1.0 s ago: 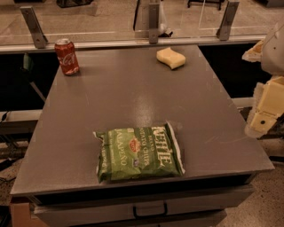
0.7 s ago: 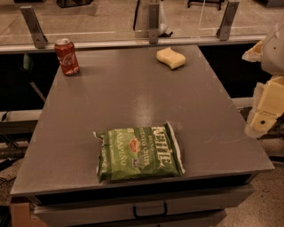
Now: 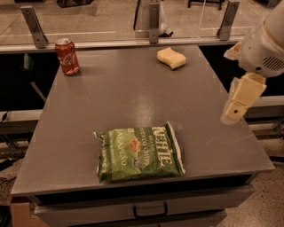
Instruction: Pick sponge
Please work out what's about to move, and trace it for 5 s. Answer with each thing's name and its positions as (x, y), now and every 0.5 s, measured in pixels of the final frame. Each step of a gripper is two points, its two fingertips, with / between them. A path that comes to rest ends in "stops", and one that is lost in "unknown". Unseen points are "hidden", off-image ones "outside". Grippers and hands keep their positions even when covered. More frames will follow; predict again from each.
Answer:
yellow sponge: (171, 58) (171, 58) (171, 58) (171, 58) (171, 58) (171, 58) (171, 58) (171, 58) (170, 58) (161, 57) (152, 55)
robot gripper: (227, 121)/(225, 55) (197, 104)/(207, 51) (175, 83)/(193, 46) (175, 83)/(193, 47) (171, 81)/(189, 49) (169, 73)/(182, 48) (166, 70)/(177, 48) (166, 70)/(176, 52) (166, 67)/(172, 55) (161, 64)/(166, 52) (155, 60)/(159, 50)

